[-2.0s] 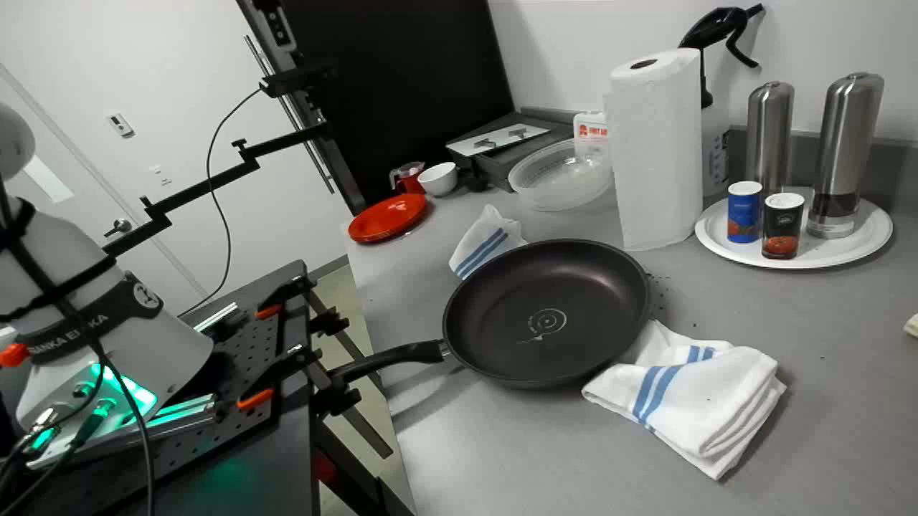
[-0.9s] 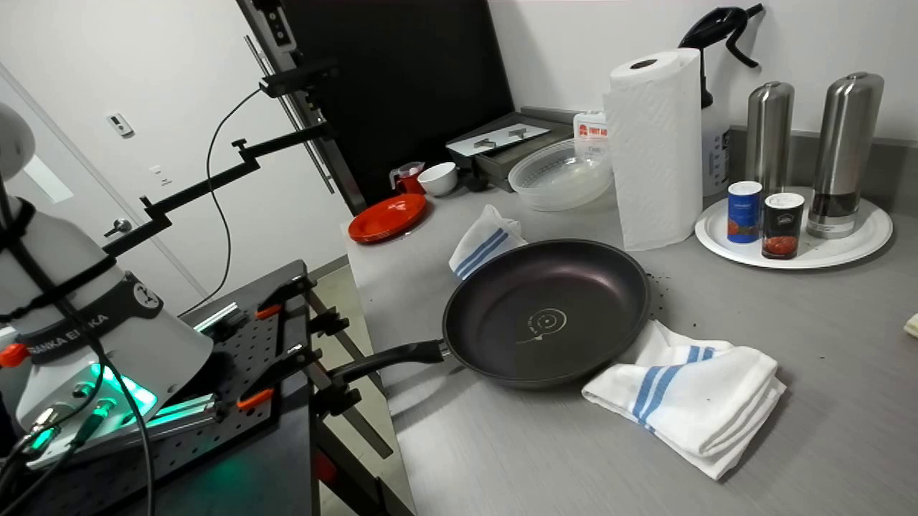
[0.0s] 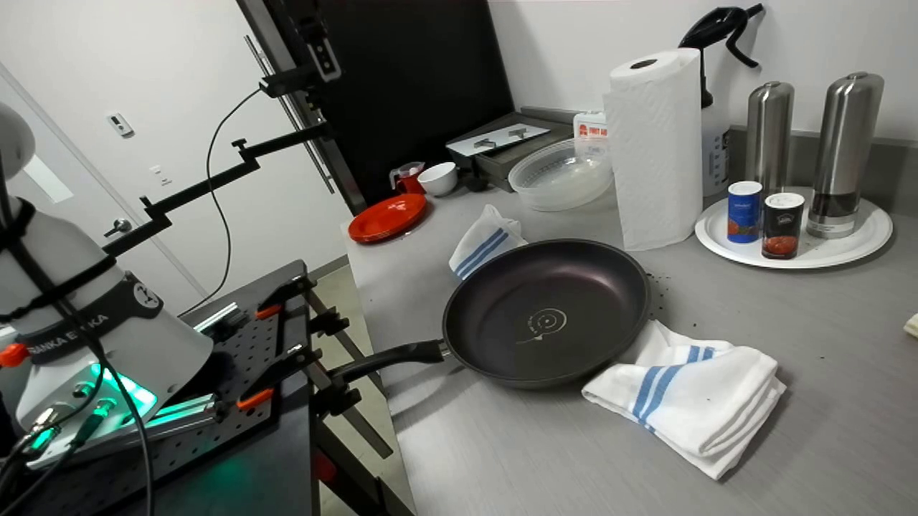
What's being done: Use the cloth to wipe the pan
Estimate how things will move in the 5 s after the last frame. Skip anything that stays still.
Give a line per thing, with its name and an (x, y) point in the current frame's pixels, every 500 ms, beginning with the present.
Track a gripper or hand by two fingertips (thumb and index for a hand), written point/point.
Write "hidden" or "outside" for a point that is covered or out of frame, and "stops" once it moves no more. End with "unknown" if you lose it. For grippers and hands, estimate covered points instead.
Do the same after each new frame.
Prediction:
human hand: outside (89, 232)/(99, 225) (123, 242)/(135, 232) (151, 255)/(165, 242) (153, 259)/(171, 248) (148, 261)/(165, 249) (130, 259)/(146, 248) (129, 258)/(144, 246) (154, 256)/(168, 244) (168, 259)/(181, 248) (172, 266)/(185, 255)
gripper: (336, 77)/(337, 70) (396, 146)/(390, 127) (429, 185)/(413, 168) (468, 203)/(449, 187) (501, 224)/(479, 207) (506, 229)/(485, 211) (503, 234)/(485, 215) (484, 231)/(468, 211) (458, 244)/(445, 223) (464, 246)/(450, 225) (485, 252)/(469, 233)

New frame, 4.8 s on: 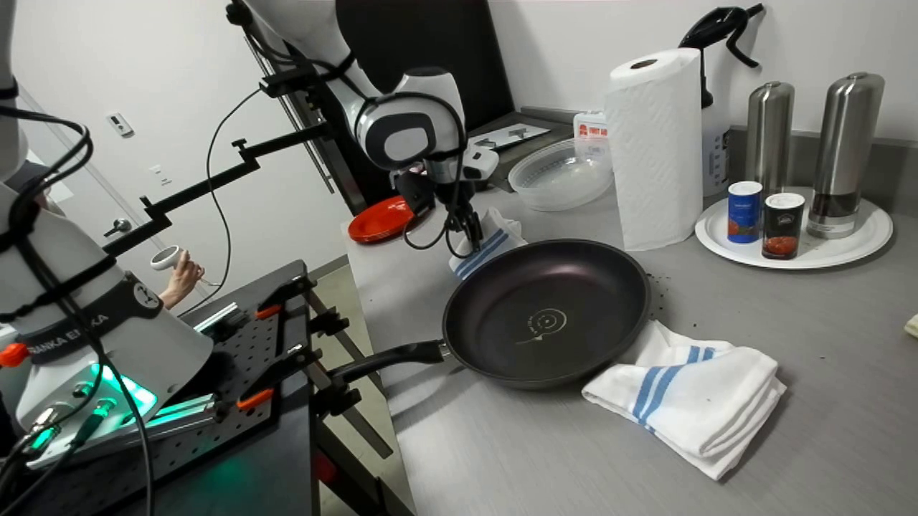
white cloth with blue stripes: (488, 247) (488, 247) (488, 248) (486, 249) (484, 249) (483, 249) (483, 246) (483, 228) (494, 198) (512, 184) (519, 195)
human hand: (174, 262)/(186, 251) (169, 271)/(183, 261) (166, 271)/(181, 260) (167, 266)/(182, 255) (168, 265)/(184, 256) (167, 267)/(183, 258) (153, 255)/(167, 245) (122, 243)/(134, 232) outside outside outside
gripper: (476, 251)/(461, 231) (497, 252)/(479, 234) (503, 264)/(485, 246) (496, 264)/(478, 245) (487, 261)/(473, 245) (483, 261)/(479, 255) (481, 259)/(479, 256) (481, 235)/(478, 232) (488, 203)/(485, 200) (513, 186)/(511, 183) (514, 202)/(513, 198)

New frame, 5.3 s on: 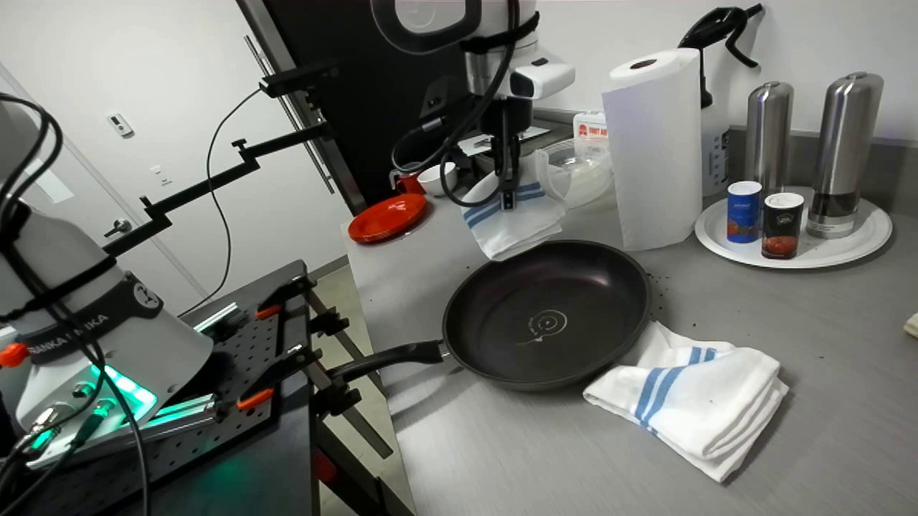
white cloth with blue stripes: (515, 208) (507, 233) (507, 261) (504, 270) (505, 278) (508, 288) (510, 297) (514, 302) (530, 306) (555, 311) (580, 316)
gripper: (510, 210)/(509, 205) (501, 232)/(501, 226) (503, 261)/(503, 255) (500, 269)/(500, 263) (497, 271)/(497, 265) (499, 285)/(500, 279) (504, 297)/(504, 291) (509, 308)/(509, 302) (521, 310)/(520, 304) (558, 325)/(557, 319) (587, 339)/(585, 333)

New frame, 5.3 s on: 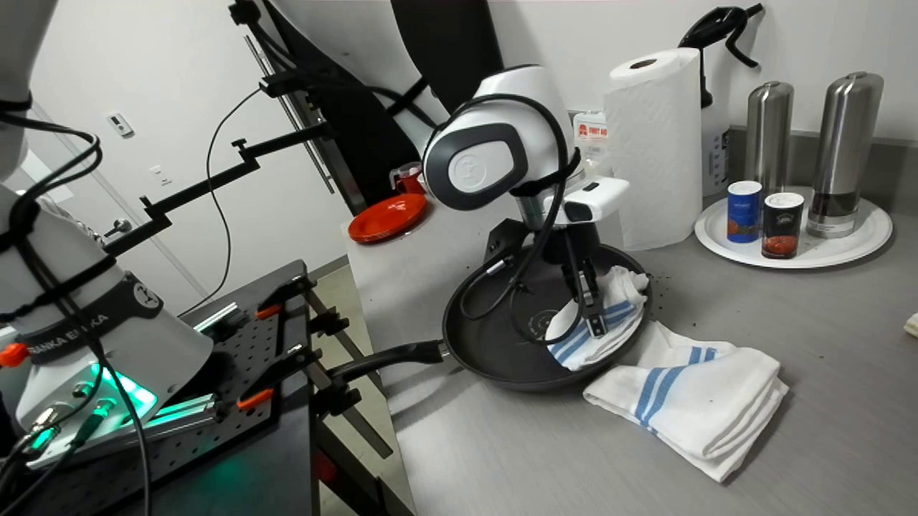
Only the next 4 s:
white cloth with blue stripes: (597, 318) (559, 270) (520, 222) (480, 198) (436, 220) (432, 229) (457, 233) (471, 240) (476, 246)
human hand: outside outside outside (126, 245)/(143, 242) (157, 237)/(172, 230) (174, 238)/(188, 231) (175, 250)/(189, 242) (171, 257)/(186, 250) (149, 255)/(164, 244)
gripper: (600, 334)/(598, 329) (627, 302)/(623, 298) (559, 237)/(557, 233) (468, 204)/(467, 201) (421, 231)/(420, 228) (429, 233)/(427, 230) (458, 236)/(456, 233) (474, 246)/(472, 243) (477, 253)/(473, 246)

